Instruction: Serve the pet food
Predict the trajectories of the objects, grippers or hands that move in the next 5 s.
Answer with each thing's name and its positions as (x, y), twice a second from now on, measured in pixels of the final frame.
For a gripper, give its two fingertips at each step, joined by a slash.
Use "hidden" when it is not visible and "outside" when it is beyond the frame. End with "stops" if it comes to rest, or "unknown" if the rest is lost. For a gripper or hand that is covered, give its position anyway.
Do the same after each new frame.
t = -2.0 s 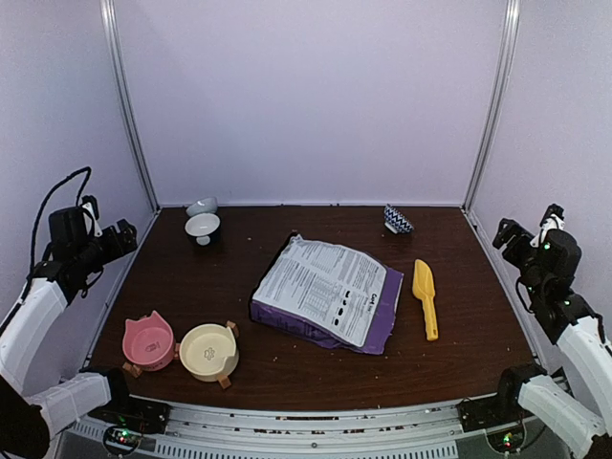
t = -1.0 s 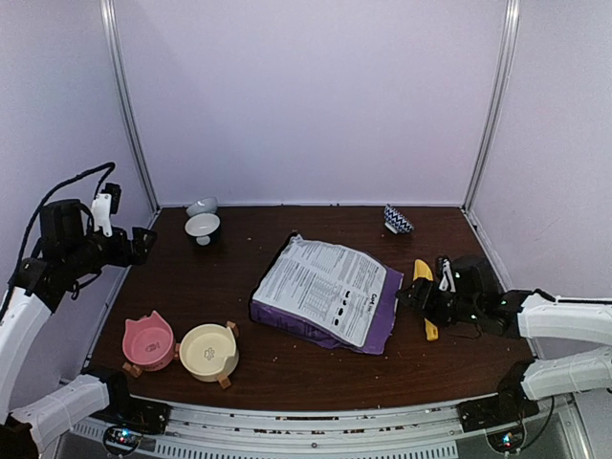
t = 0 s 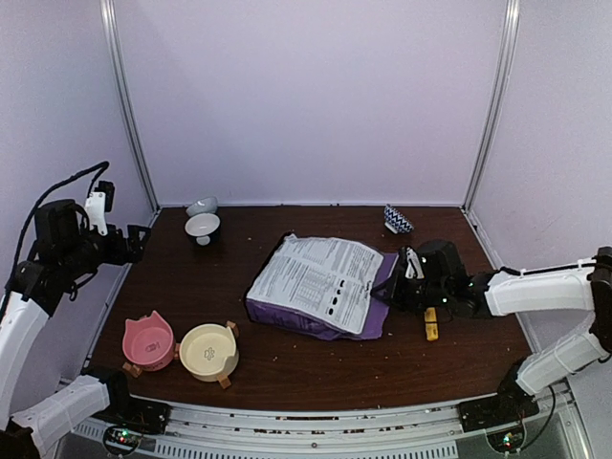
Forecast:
purple pet food bag: (320, 287) (366, 265) (354, 274) (336, 298) stops
robot's left gripper: (116, 229)/(149, 231) (114, 228)/(148, 231) (124, 231)/(155, 232) (187, 235)/(215, 238) (236, 204)/(265, 205) (258, 210)/(288, 211) (272, 217)/(302, 218) (265, 221)/(295, 222) (278, 223)/(309, 223) (297, 236)/(322, 237) (302, 236)/(324, 235)
robot's right gripper: (373, 293)/(373, 293) (348, 218)/(348, 218) (368, 235)/(368, 235) (319, 249)/(324, 250) (365, 193)/(394, 202) (362, 244)/(387, 250) (338, 244)/(359, 248) (306, 252)/(328, 253) (352, 209)/(380, 216) (367, 221)/(398, 227) (367, 223)/(399, 228)

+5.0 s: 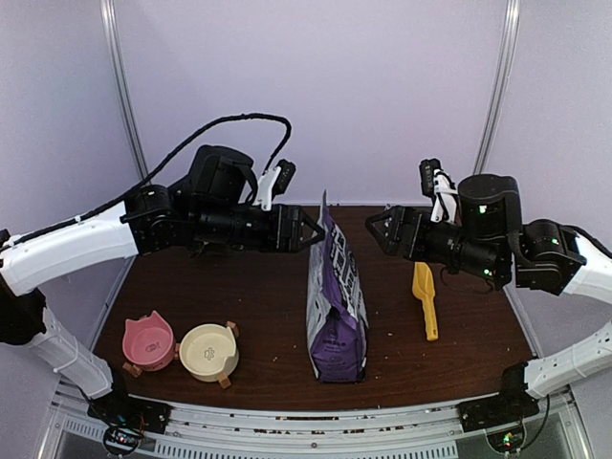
robot's left gripper: (302, 236)/(324, 235) (312, 236)/(323, 236) (321, 236)/(321, 236) (321, 236)/(321, 236) (321, 237)/(321, 237) (318, 240)/(318, 240) (311, 243)/(311, 243) (306, 241)/(306, 241) stops
robot's right gripper: (367, 223)/(399, 228) (363, 230)/(396, 234) (338, 225)/(362, 227) (321, 223)/(334, 223) (324, 225)/(334, 225) (317, 231)/(325, 231) (309, 235)/(309, 235) (312, 233)/(312, 233) (316, 233)/(316, 233) stops

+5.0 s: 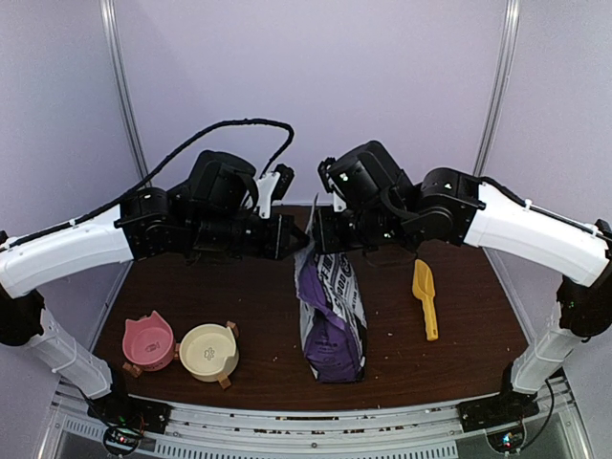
robot's left gripper: (304, 239)/(304, 239) (291, 237)/(291, 237) (278, 233)/(294, 232) (287, 236)/(305, 235) (296, 244)/(306, 244) (308, 246)/(308, 246) (309, 246)/(309, 246) (309, 245)/(309, 245) (308, 244)/(308, 244) (302, 241)/(302, 241) (287, 239)/(287, 239)
robot's right gripper: (319, 234)/(319, 234) (339, 244)/(342, 243) (330, 218)/(353, 218) (315, 230)/(334, 230) (307, 235)/(324, 235) (312, 236)/(316, 236) (319, 237)/(319, 237) (322, 237)/(322, 237) (324, 237)/(324, 237) (327, 237)/(327, 237) (344, 238)/(344, 238)

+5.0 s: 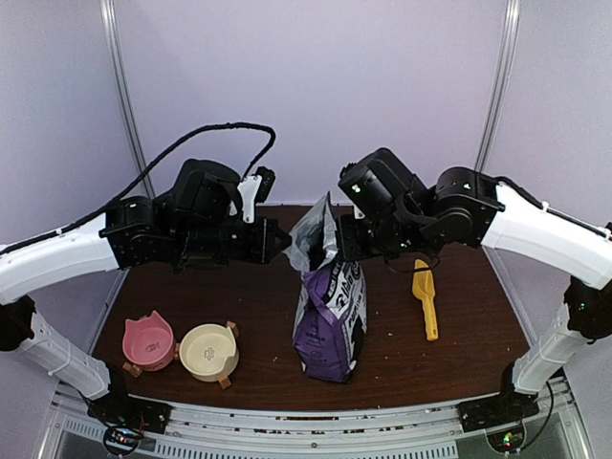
purple pet food bag: (329, 294) (328, 291) (325, 290) (322, 290) (323, 292) (323, 291) (329, 282) (340, 266) stops
robot's left gripper: (287, 239)/(287, 239) (281, 237)/(281, 237) (278, 232)/(278, 232) (265, 226)/(283, 229) (272, 217)/(302, 226) (280, 224)/(289, 227) (298, 215)/(298, 215) (289, 193)/(317, 199) (213, 285)/(244, 287) (216, 337)/(248, 333) (222, 339)/(256, 337)
robot's right gripper: (344, 238)/(344, 238) (364, 235)/(364, 235) (369, 232)/(369, 232) (355, 229)/(368, 227) (345, 211)/(366, 209) (341, 224)/(348, 223) (360, 209)/(360, 209) (362, 192)/(373, 191) (375, 181)/(412, 184) (377, 201)/(413, 204) (386, 197)/(423, 203)

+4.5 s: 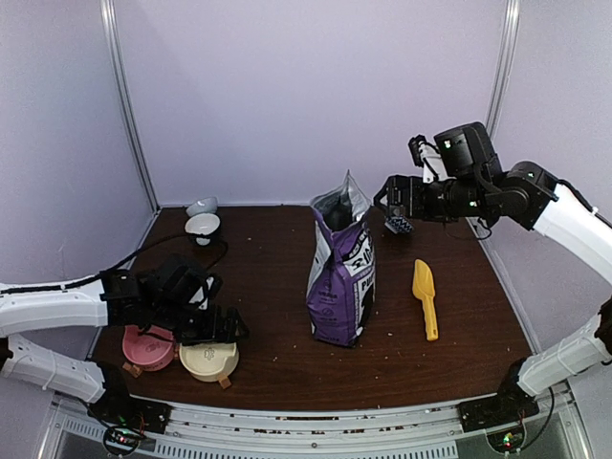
pink and cream double pet bowl: (181, 349) (185, 342) (189, 334) (205, 317) (214, 308) stops
yellow plastic scoop: (426, 296) (426, 296) (426, 296) (426, 296) (426, 296) (426, 296) (426, 296) (425, 296) (422, 288) (438, 236) (411, 182)
robot's left gripper: (216, 337)/(248, 333) (222, 339)/(256, 337) (230, 316)/(263, 314) (244, 269)/(274, 265) (224, 244)/(254, 242) (181, 242)/(210, 238) (171, 240)/(200, 236) (173, 244)/(201, 240) (174, 245)/(202, 241) (213, 202)/(241, 201) (324, 208)/(354, 220)
robot's right gripper: (377, 201)/(413, 204) (386, 197)/(423, 203) (393, 198)/(429, 205) (405, 211)/(442, 219) (433, 240)/(463, 248) (432, 278)/(451, 284) (425, 285)/(438, 289) (422, 278)/(431, 281) (424, 282)/(425, 282) (454, 215)/(454, 216) (421, 162)/(421, 162)

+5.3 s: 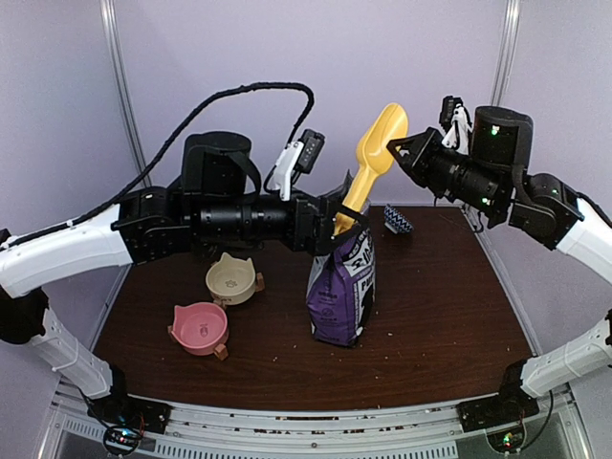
yellow plastic scoop: (373, 163) (376, 157) (377, 157) (351, 181) (348, 255) (349, 268) (350, 271) (350, 263) (345, 239) (337, 214) (333, 212)
robot's left gripper: (333, 211)/(366, 223) (345, 223)/(360, 229) (349, 222)/(357, 225) (312, 247)/(317, 252) (281, 307)/(282, 315) (279, 316)/(279, 324) (279, 317)/(279, 325) (277, 318)/(277, 327) (257, 245)/(268, 273) (266, 201)/(269, 214) (271, 208)/(271, 215)
robot's right gripper: (391, 145)/(391, 146) (394, 139)/(395, 140) (389, 135)/(399, 144) (413, 156)/(441, 161) (399, 203)/(408, 195) (395, 228)/(399, 220) (397, 236)/(399, 232) (401, 237)/(401, 236) (405, 220)/(405, 220) (394, 195)/(394, 195) (382, 199)/(382, 199)

